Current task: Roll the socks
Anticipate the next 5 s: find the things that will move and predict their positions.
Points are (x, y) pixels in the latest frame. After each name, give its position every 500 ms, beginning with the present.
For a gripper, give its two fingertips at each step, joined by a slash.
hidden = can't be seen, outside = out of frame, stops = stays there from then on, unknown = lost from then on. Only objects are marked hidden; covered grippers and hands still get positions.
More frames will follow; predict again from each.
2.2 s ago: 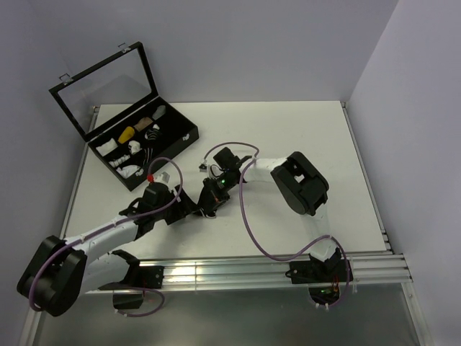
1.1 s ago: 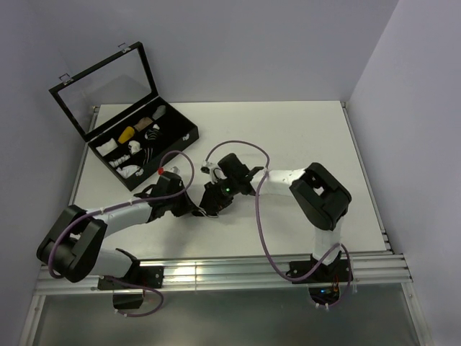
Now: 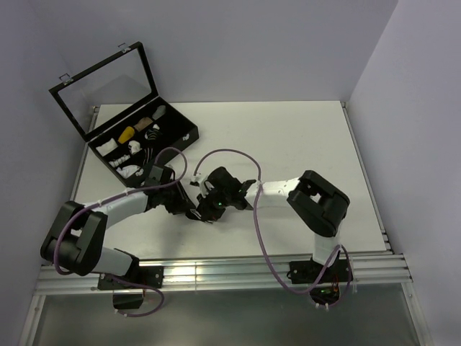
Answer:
black sock with white stripes: (202, 211) (205, 210) (207, 209) (209, 205) (210, 203) (210, 203) (210, 204) (210, 204) (214, 203) (216, 204) (218, 202)
robot's left gripper: (190, 209)/(194, 206) (181, 211)/(194, 202) (190, 214)/(201, 206) (198, 210)/(198, 210) (198, 209)/(198, 209) (198, 209)/(198, 209) (198, 209)/(198, 209) (190, 210)/(200, 205) (189, 215)/(201, 205) (201, 212)/(206, 207) (205, 209)/(206, 209)
robot's right gripper: (203, 218)/(203, 218) (206, 216)/(206, 216) (207, 216)/(207, 216) (208, 215)/(209, 215) (214, 209)/(218, 207) (206, 215)/(211, 209) (207, 216)/(212, 210) (209, 212)/(209, 212) (213, 212)/(213, 212) (214, 213)/(214, 213) (221, 207)/(225, 206)

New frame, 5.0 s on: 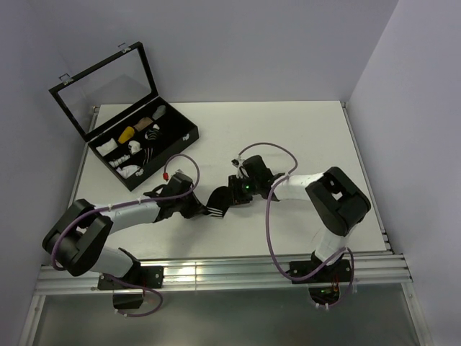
robot's left gripper: (205, 209)/(205, 209) (205, 209)/(205, 209) (204, 209)/(204, 209) (204, 209)/(204, 209) (204, 209)/(204, 209) (204, 209)/(204, 209) (203, 209)/(204, 209) (203, 209)/(204, 208) (189, 206)/(204, 197) (196, 209)/(208, 200) (201, 211)/(212, 204)
robot's right gripper: (223, 204)/(227, 204) (222, 193)/(226, 193) (212, 209)/(218, 202) (212, 222)/(217, 214) (212, 219)/(217, 211) (212, 216)/(218, 208) (210, 217)/(216, 209) (213, 214)/(213, 214) (214, 213)/(214, 213) (218, 213)/(218, 213) (220, 212)/(220, 212)

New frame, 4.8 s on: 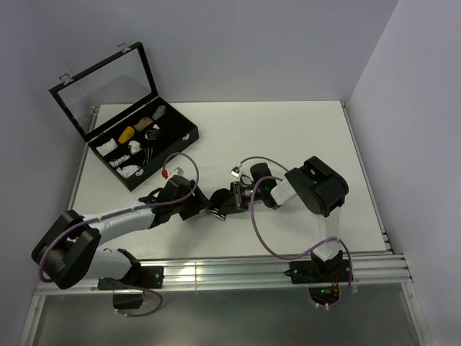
black sock with white stripes: (219, 204) (221, 204) (225, 203) (224, 204) (223, 205) (220, 206) (224, 207) (226, 208) stops
robot's left gripper: (199, 211)/(211, 203) (204, 210)/(214, 204) (213, 206)/(215, 205) (213, 207)/(215, 206) (212, 207)/(214, 206) (199, 206)/(213, 200) (197, 206)/(212, 198) (205, 211)/(218, 205) (215, 206)/(222, 204) stops
robot's right gripper: (219, 212)/(219, 212) (221, 212)/(221, 212) (223, 210)/(225, 211) (219, 214)/(224, 210) (219, 216)/(224, 212) (219, 213)/(219, 213) (224, 213)/(224, 213) (226, 214)/(226, 214) (227, 213)/(227, 213) (231, 205)/(236, 205) (224, 214)/(231, 209)

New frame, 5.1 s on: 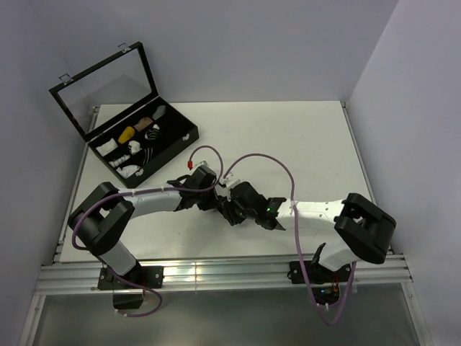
robot's left gripper: (219, 205)/(221, 204) (217, 205)/(221, 203) (200, 210)/(217, 202) (199, 210)/(214, 201) (208, 204)/(220, 197) (216, 202)/(218, 201) (216, 203)/(218, 202) (217, 203)/(218, 203) (204, 207)/(217, 200) (202, 206)/(217, 197) (208, 206)/(220, 199)
robot's right gripper: (224, 216)/(231, 210) (226, 214)/(226, 214) (225, 212)/(225, 212) (222, 213)/(222, 213) (224, 212)/(224, 212) (226, 209)/(229, 210) (221, 211)/(228, 206) (223, 215)/(228, 211) stops

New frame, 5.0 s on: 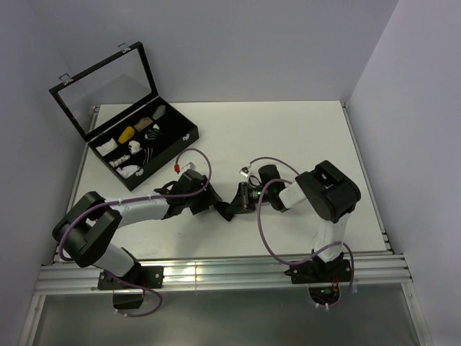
robot's left gripper: (208, 206)/(220, 199) (219, 202)/(219, 201) (218, 202)/(219, 202) (218, 202)/(219, 202) (203, 204)/(220, 195) (197, 211)/(211, 200) (212, 211)/(223, 200) (217, 209)/(229, 200) (218, 209)/(231, 199) (222, 208)/(232, 201) (225, 205)/(233, 200)

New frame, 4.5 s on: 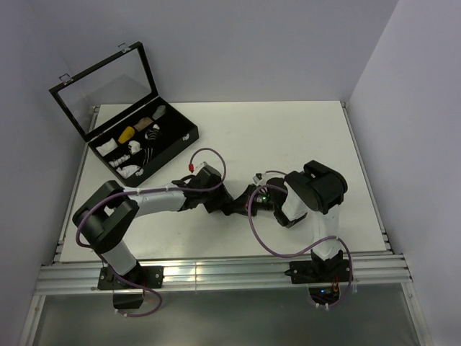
black sock with white stripes: (227, 206) (229, 203) (232, 199) (233, 197) (233, 198) (233, 199) (233, 199) (232, 199) (229, 197) (192, 173) (164, 125)
robot's left gripper: (222, 208)/(232, 201) (225, 204)/(233, 200) (228, 200)/(230, 199) (226, 200)/(230, 198) (218, 203)/(232, 196) (224, 198)/(236, 191) (226, 197)/(237, 192) (229, 197)/(230, 197) (227, 193)/(227, 193) (192, 166)/(193, 166) (166, 117)/(167, 117)
robot's right gripper: (226, 207)/(227, 207) (230, 203)/(232, 205) (232, 206)/(236, 208) (235, 208)/(236, 208) (233, 208)/(234, 209) (233, 209)/(233, 209) (233, 208)/(233, 209) (233, 208)/(233, 209) (240, 198)/(247, 201) (266, 176)/(284, 178) (285, 168)/(310, 170)

